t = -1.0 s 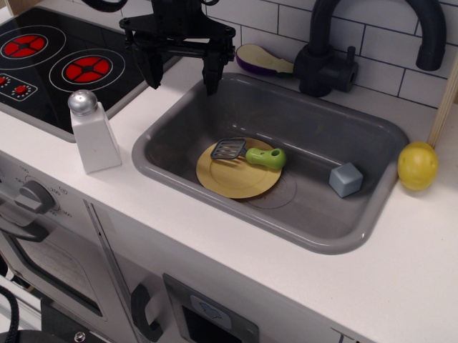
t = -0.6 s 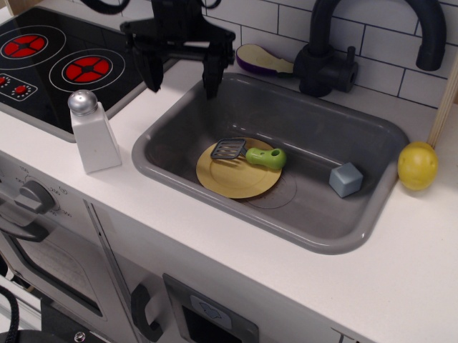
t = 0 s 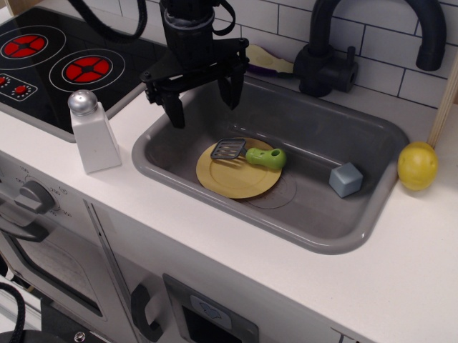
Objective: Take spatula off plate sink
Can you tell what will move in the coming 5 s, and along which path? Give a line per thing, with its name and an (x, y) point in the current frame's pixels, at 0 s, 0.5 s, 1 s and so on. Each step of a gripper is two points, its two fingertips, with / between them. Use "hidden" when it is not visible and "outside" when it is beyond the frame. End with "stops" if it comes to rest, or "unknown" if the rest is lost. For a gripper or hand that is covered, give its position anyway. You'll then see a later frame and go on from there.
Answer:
green-handled gray spatula: (250, 154) (250, 154) (250, 154) (250, 154) (250, 154) (253, 154) (253, 149) (262, 131) (290, 151) (287, 173) (297, 194)
black robot gripper: (180, 128)/(233, 109) (221, 140)/(262, 112) (238, 162)/(270, 129) (247, 174)/(277, 143) (253, 183)/(281, 152) (262, 176)/(274, 160) (263, 170)/(271, 158) (274, 153)/(283, 140) (306, 177)/(315, 162) (310, 195)/(315, 179) (322, 214)/(326, 198)

